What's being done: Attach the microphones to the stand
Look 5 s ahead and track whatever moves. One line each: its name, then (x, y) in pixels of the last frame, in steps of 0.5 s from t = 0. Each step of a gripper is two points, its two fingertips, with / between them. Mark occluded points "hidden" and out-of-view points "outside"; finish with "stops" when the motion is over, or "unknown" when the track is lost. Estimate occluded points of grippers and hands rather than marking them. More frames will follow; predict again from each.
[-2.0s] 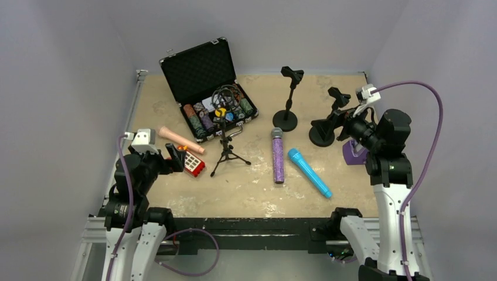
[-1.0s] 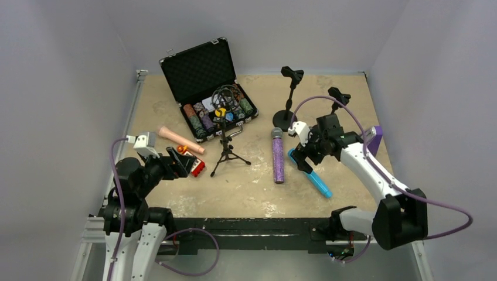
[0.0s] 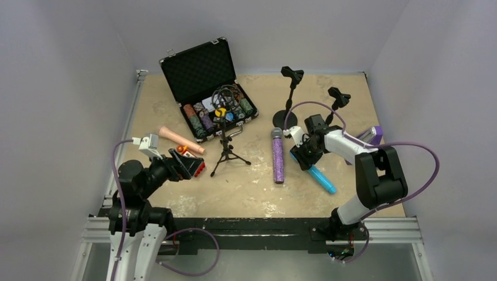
blue microphone: (312, 170) (306, 148) (297, 119) (296, 118) (297, 122) (288, 124) (234, 96) (220, 62) (222, 65) (227, 78) (225, 98)
robot's left gripper: (186, 159)/(202, 158) (191, 143)/(200, 155) (223, 129)/(225, 147) (282, 133)/(296, 145) (297, 128)/(308, 134) (296, 133)/(303, 138) (238, 101)/(246, 107) (217, 66)/(227, 69) (220, 69)/(230, 73) (226, 87)/(235, 91) (209, 89)/(232, 95)
robot's right gripper: (303, 168)/(309, 163) (297, 153)/(301, 147) (289, 114)/(292, 106) (290, 117)/(291, 111) (289, 121)/(289, 116) (292, 128)/(291, 113) (299, 145)/(300, 119) (292, 164)/(293, 144) (291, 170)/(292, 150) stops

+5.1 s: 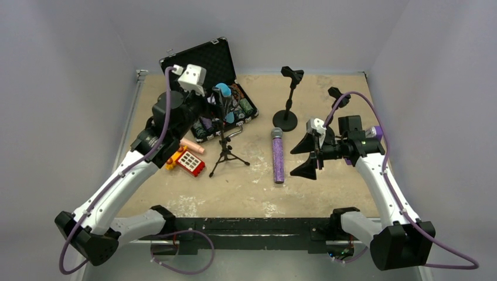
blue microphone: (225, 102) (225, 102) (225, 102) (225, 102) (225, 102) (221, 96) (203, 76) (157, 67) (120, 73) (118, 86) (115, 98)
black tripod stand with shock mount: (225, 134) (225, 134) (225, 134) (225, 134) (225, 133) (220, 127) (205, 112) (166, 104) (135, 105) (133, 116) (132, 126)
robot's left gripper: (206, 90)/(230, 96) (186, 124)/(210, 130) (207, 148)/(225, 158) (218, 136)/(233, 148) (223, 126)/(230, 131) (227, 130)/(228, 131) (213, 108)/(214, 109) (168, 94)/(169, 94) (136, 99)/(138, 98) (134, 110)/(135, 110) (132, 119)/(134, 119)

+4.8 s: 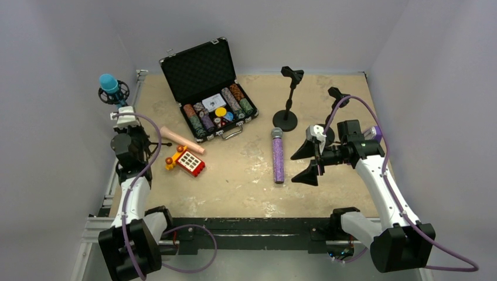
blue microphone: (117, 94) (110, 107) stops
black round-base microphone stand: (288, 101) (288, 101) (288, 101) (288, 101) (288, 101) (288, 101) (288, 101) (290, 100) (294, 91) (302, 145) (307, 165)
robot's left gripper: (134, 118)/(135, 118) (123, 122)/(136, 119) (115, 133)/(139, 123) (142, 145)/(164, 136) (186, 153)/(201, 153) (192, 161)/(207, 162) (192, 163)/(207, 165) (192, 164)/(207, 165) (194, 163)/(208, 166) (196, 160)/(210, 166) (198, 158)/(211, 164)
robot's right gripper: (292, 179)/(291, 159) (292, 180)/(291, 159) (292, 180)/(291, 160) (295, 174)/(296, 151) (300, 121)/(311, 96) (283, 71)/(298, 52) (282, 79)/(291, 66) (287, 77)/(289, 73) (295, 69)/(297, 65) (308, 128)/(309, 123) (307, 147)/(308, 143)

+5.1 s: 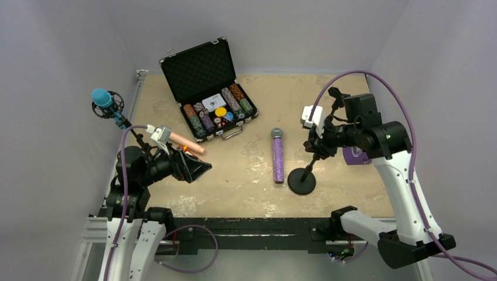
black round-base microphone stand: (308, 168) (308, 168) (308, 168) (308, 168) (308, 168) (308, 168) (299, 163) (289, 158) (284, 155) stops
purple glitter microphone: (278, 155) (278, 155) (278, 155) (278, 155) (278, 155) (278, 155) (276, 155) (266, 154) (261, 154) stops
robot's left gripper: (198, 158)/(211, 164) (204, 161)/(215, 165) (231, 165)/(245, 170) (281, 146)/(284, 168) (311, 149)/(310, 168) (318, 161)/(318, 168) (310, 157)/(310, 158) (297, 149)/(297, 150) (287, 143)/(289, 155) (265, 142)/(273, 161) (241, 147)/(261, 152)
robot's right gripper: (307, 148)/(308, 143) (303, 148)/(309, 124) (312, 140)/(323, 119) (314, 137)/(327, 117) (315, 136)/(327, 116) (315, 137)/(327, 116) (315, 137)/(327, 116) (314, 138)/(326, 117) (314, 140)/(324, 120) (312, 145)/(321, 125) (310, 153)/(322, 134)

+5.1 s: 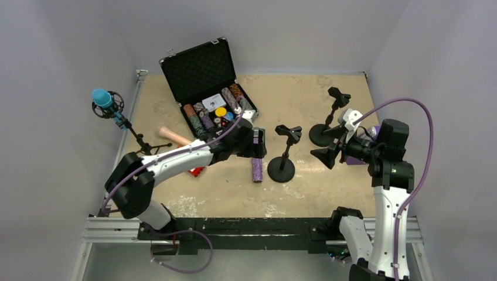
purple glitter microphone: (257, 154) (256, 155) (253, 157) (232, 156) (230, 142) (243, 124) (260, 110) (273, 106) (276, 110) (275, 116) (261, 124)
robot's left gripper: (246, 149)/(265, 152) (250, 153)/(264, 155) (248, 157)/(257, 158) (231, 155)/(239, 159) (230, 138)/(236, 147) (248, 122)/(253, 133) (265, 106)/(268, 117) (283, 104)/(286, 114) (272, 91)/(277, 108) (285, 101)/(289, 113) (270, 113)/(274, 123)
robot's right gripper: (311, 150)/(324, 132) (311, 150)/(323, 133) (311, 151)/(323, 134) (316, 147)/(329, 127) (315, 149)/(325, 124) (302, 165)/(301, 131) (286, 153)/(283, 123) (272, 141)/(269, 128) (271, 144)/(269, 135) (271, 147)/(269, 138) (277, 153)/(276, 128)

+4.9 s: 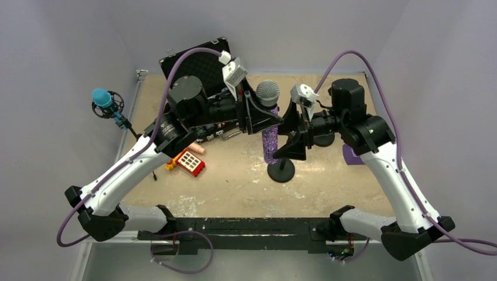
purple glitter microphone: (269, 121) (229, 138) (238, 141) (260, 127) (276, 121) (283, 121) (283, 123) stops
robot's left gripper: (279, 109)/(283, 118) (237, 128)/(242, 142) (248, 132)/(252, 144) (269, 118)/(273, 129) (286, 112)/(289, 124) (295, 112)/(297, 123) (295, 115)/(297, 126) (295, 115)/(297, 126) (284, 110)/(291, 130) (245, 120)/(257, 144) (216, 142)/(231, 162)
robot's right gripper: (273, 154)/(270, 133) (296, 149)/(300, 121) (291, 143)/(294, 119) (289, 140)/(289, 136) (289, 143)/(289, 135) (289, 144)/(289, 132) (288, 141)/(289, 133) (288, 144)/(288, 129) (288, 145)/(289, 127) (298, 142)/(302, 122) (296, 156)/(298, 138)

